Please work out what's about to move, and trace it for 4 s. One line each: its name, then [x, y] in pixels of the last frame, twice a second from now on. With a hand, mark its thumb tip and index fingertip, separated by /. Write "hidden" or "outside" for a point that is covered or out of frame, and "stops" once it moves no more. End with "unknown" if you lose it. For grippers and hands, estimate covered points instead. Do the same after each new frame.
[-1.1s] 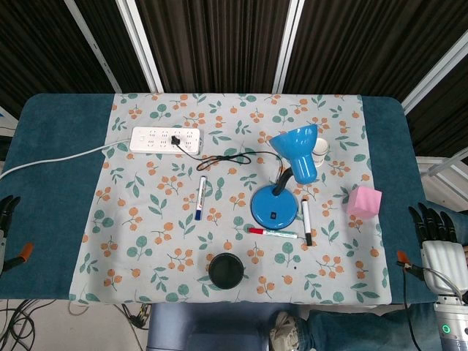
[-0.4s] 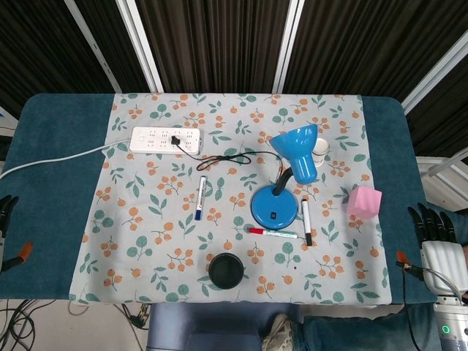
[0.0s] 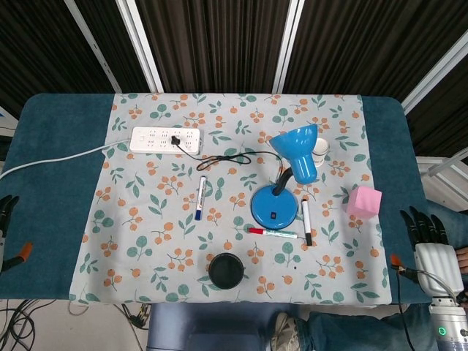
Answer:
left robot hand: [30, 243]/[18, 197] [29, 242]/[16, 197] [27, 242]/[14, 196] [25, 241]/[13, 195] stops
right robot hand: [393, 256]/[401, 211] [355, 268]/[350, 224] [315, 258]/[300, 221] [293, 251]/[277, 217] [289, 247]/[273, 214] [291, 246]/[273, 214] [291, 245]/[273, 214] [293, 243]/[274, 211] [324, 239]/[313, 199]

